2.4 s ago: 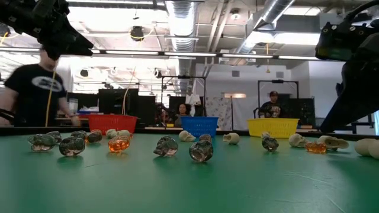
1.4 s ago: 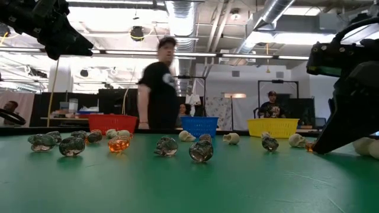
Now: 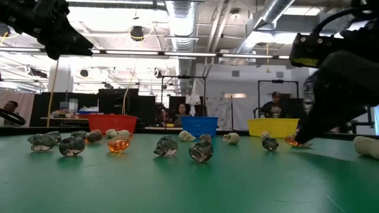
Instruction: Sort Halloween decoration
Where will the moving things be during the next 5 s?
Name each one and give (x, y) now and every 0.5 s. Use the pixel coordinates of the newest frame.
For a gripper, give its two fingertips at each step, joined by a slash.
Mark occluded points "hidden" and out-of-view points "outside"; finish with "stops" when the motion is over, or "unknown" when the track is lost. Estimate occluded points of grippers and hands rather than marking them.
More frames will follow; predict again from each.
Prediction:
orange translucent skull: (294, 140) (277, 135) (263, 141) hidden hidden hidden hidden hidden (173, 83) (145, 81) (128, 96)
gray translucent skull: (270, 144) (270, 144) (270, 144) (282, 145) (297, 147) stops
robot's right gripper: (297, 141)/(298, 140) (275, 133)/(276, 132) (265, 129)/(268, 128) (254, 128)/(263, 127) (254, 154)/(264, 148) (257, 151)/(261, 149) (249, 145)/(253, 143) (192, 105)/(195, 105) (169, 81)/(171, 82) (143, 81)/(145, 82) (120, 93)/(122, 94)

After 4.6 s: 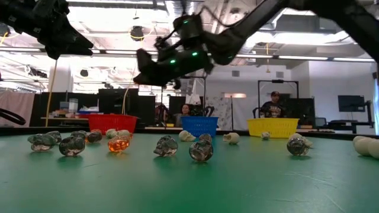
orange translucent skull: (138, 82) (125, 99) (118, 110) hidden hidden hidden hidden hidden hidden hidden hidden
robot's right gripper: (136, 80)/(138, 82) (117, 97)/(120, 98) (114, 104)/(122, 107) (136, 42)/(142, 45) (247, 1)/(251, 5) (277, 20)/(278, 28) (268, 51)/(267, 59) (275, 68)/(271, 77) (204, 93)/(211, 94) (176, 122)/(185, 121) (176, 122)/(185, 121)

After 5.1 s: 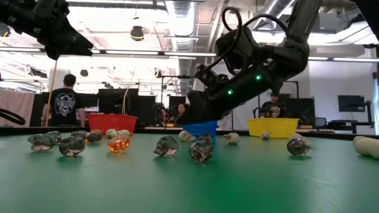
robot's right gripper: (177, 124)/(186, 123) (180, 129)/(189, 128) (180, 131)/(189, 130) (181, 133)/(190, 132) (182, 134)/(190, 133) (183, 135)/(191, 135) (178, 132)/(186, 131) (180, 140)/(189, 138) (180, 145)/(188, 143) (181, 143)/(185, 142) (150, 104)/(155, 104)

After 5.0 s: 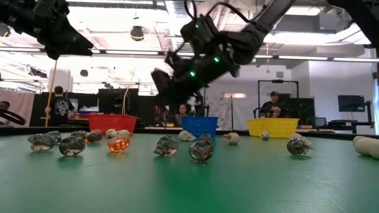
robot's right gripper: (150, 104)/(155, 104) (137, 79)/(142, 81) (117, 91)/(122, 93) (116, 104)/(122, 106) (117, 107)/(124, 110) (118, 92)/(128, 94) (184, 52)/(188, 53) (255, 22)/(259, 27) (230, 66)/(234, 72) (156, 70)/(163, 74) (125, 92)/(132, 96)

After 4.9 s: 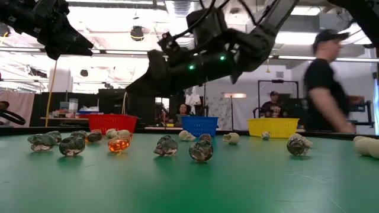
robot's right gripper: (127, 90)/(134, 93) (125, 94)/(132, 98) (124, 93)/(132, 97) (125, 90)/(133, 95) (125, 89)/(133, 95) (131, 96)/(140, 100) (125, 106)/(136, 108) (115, 124)/(126, 125) (117, 140)/(128, 141) (121, 146)/(127, 146) (120, 136)/(126, 137)

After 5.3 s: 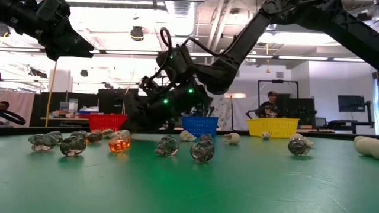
white skull: (364, 144) (364, 144) (364, 144) (364, 144) (364, 144) (364, 144) (364, 144) (364, 144) (364, 144) (346, 144) (318, 143)
robot's right gripper: (120, 128)/(126, 130) (111, 98)/(117, 100) (119, 81)/(124, 83) (118, 96)/(123, 99) (111, 102)/(120, 107) (113, 76)/(123, 80) (180, 23)/(185, 27) (260, 8)/(261, 18) (329, 19)/(313, 47) outside/(346, 134) outside/(345, 185)

